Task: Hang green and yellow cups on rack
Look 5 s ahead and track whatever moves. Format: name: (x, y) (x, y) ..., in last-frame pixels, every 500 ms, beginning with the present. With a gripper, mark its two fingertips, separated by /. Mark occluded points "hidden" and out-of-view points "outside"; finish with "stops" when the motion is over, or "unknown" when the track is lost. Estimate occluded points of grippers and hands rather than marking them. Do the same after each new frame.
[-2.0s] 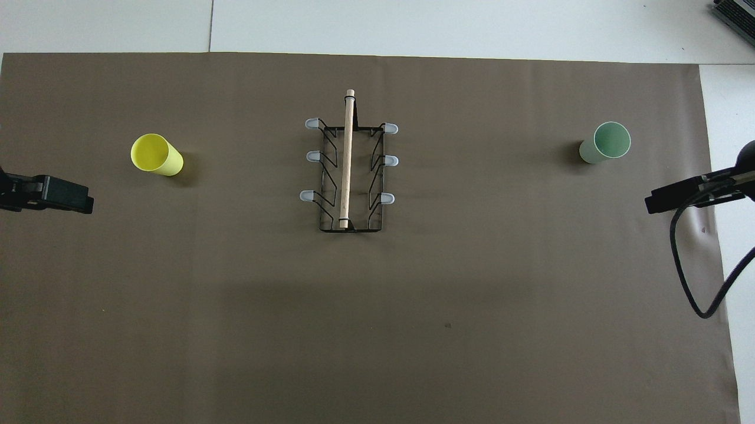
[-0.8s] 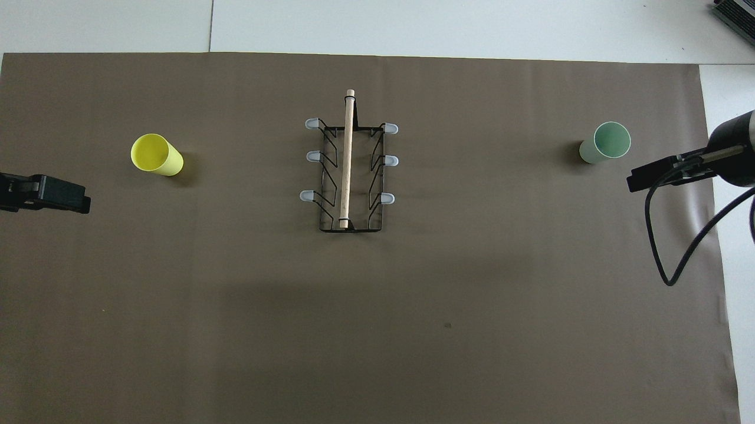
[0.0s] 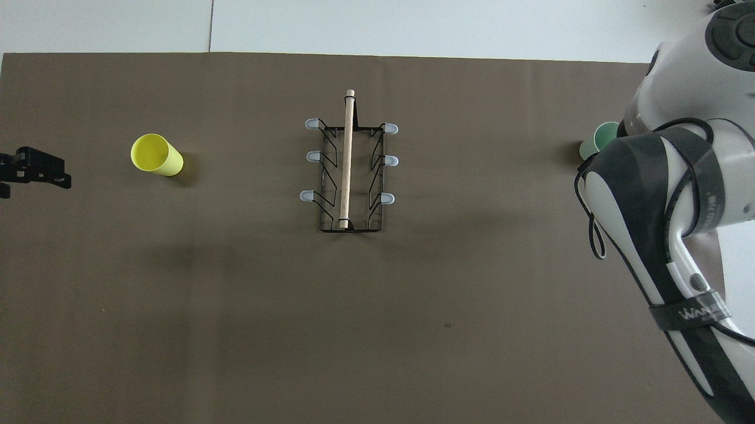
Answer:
robot's left gripper: (65, 183)/(7, 193) (59, 151)/(27, 184) (66, 162)/(75, 207) (66, 171)/(88, 209) (68, 169)/(90, 207) (95, 158)/(115, 199) (66, 172)/(93, 205) (104, 156)/(129, 192) (112, 161)/(137, 195) (126, 152)/(151, 186) (130, 142)/(159, 173)
robot's right gripper: (648, 147)/(596, 173) (672, 132)/(646, 182) (621, 118)/(624, 170) (577, 123)/(588, 167) (558, 133)/(567, 174) (563, 138)/(575, 177) (576, 132)/(591, 169) (577, 127)/(596, 162) (581, 128)/(601, 162) (597, 123)/(616, 158) (600, 124)/(619, 159)

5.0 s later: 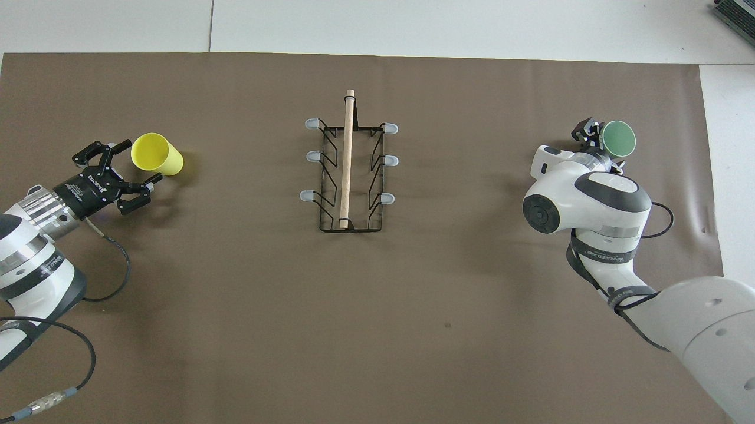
yellow cup: (157, 154) (157, 151) (157, 151) (157, 151) (158, 150) (148, 142) (140, 135) (144, 131) (125, 139) (139, 138) (165, 145)
green cup: (612, 141) (618, 141) (618, 141) (617, 138) (580, 149) (524, 149) (474, 148) (459, 142) (428, 171) (401, 193) (389, 193)
robot's left gripper: (129, 143)/(159, 173) (134, 142)/(164, 170) (141, 142)/(171, 170) (150, 141)/(180, 169) (160, 143)/(181, 163) (152, 129)/(171, 154) (136, 112)/(146, 143) (137, 103)/(131, 132) (124, 110)/(105, 134) (141, 109)/(115, 135) (156, 118)/(127, 144)
robot's right gripper: (601, 124)/(620, 159) (607, 126)/(622, 150) (608, 126)/(622, 149) (610, 120)/(617, 147) (564, 140)/(557, 170) (527, 148)/(510, 179) (478, 144)/(458, 171) (464, 130)/(447, 158) (432, 158)/(412, 183) (393, 187)/(371, 210) (391, 183)/(369, 206)

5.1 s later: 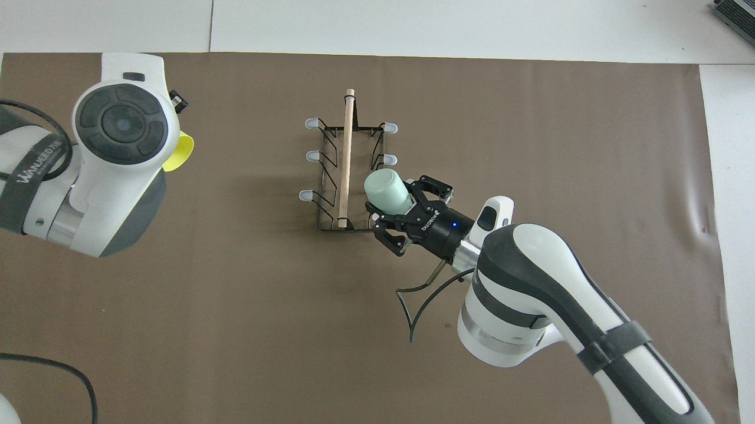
yellow cup: (171, 147) hidden hidden hidden (186, 133) (219, 141) (251, 159) (256, 163) (269, 172) (281, 182) (288, 188)
robot's left gripper: (162, 118)/(134, 145) (181, 115)/(153, 143) (177, 115)/(149, 143) (177, 118)/(149, 145) (201, 121)/(174, 148) (235, 129)/(207, 155) (263, 145)/(236, 170) (266, 148)/(239, 174) (277, 154)/(251, 179) (293, 168)/(267, 193) (295, 170)/(270, 195)
robot's right gripper: (390, 181)/(368, 204) (386, 169)/(363, 192) (390, 169)/(367, 191) (386, 172)/(363, 193) (381, 178)/(361, 199) (397, 177)/(368, 206) (407, 186)/(377, 214) (423, 195)/(394, 222) (445, 179)/(418, 212) (504, 142)/(487, 182) (581, 133)/(578, 177)

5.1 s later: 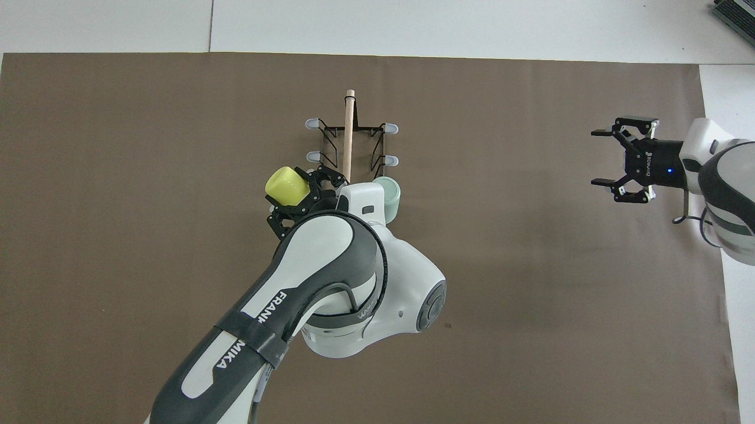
yellow cup: (289, 188) (297, 193) (314, 195) stops
robot's left gripper: (297, 171)/(272, 196) (305, 175)/(280, 200) (314, 169)/(280, 205) (306, 153)/(272, 193) (245, 112)/(212, 157) (198, 88)/(168, 133) (154, 88)/(119, 130) (110, 108)/(68, 141) (83, 168)/(20, 179) (65, 198)/outside (77, 203)/(6, 205)
robot's right gripper: (596, 135)/(597, 179) (641, 152)/(652, 201) (663, 192)/(669, 248) (655, 212)/(635, 264) (672, 252)/(623, 292) (700, 258)/(646, 286) (685, 222)/(632, 246) (683, 198)/(627, 211) (699, 196)/(642, 207) (709, 192)/(651, 203) (712, 173)/(652, 184)

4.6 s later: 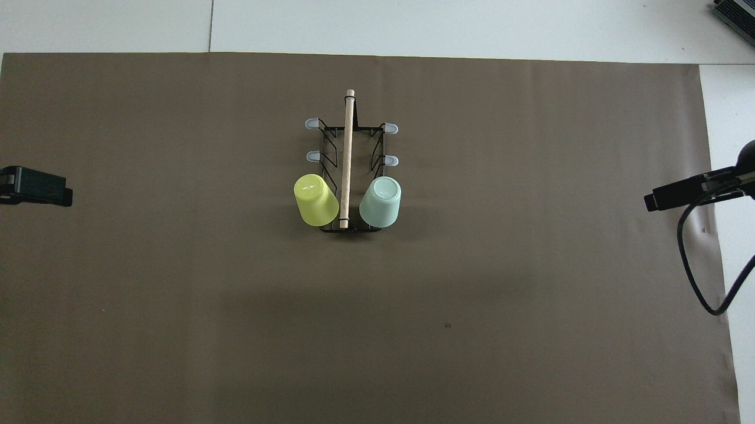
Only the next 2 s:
robot's left gripper: (65, 197)/outside (78, 204)/(7, 206) (84, 208)/(16, 210) stops
robot's right gripper: (710, 191)/(652, 202) (712, 173)/(652, 184) stops

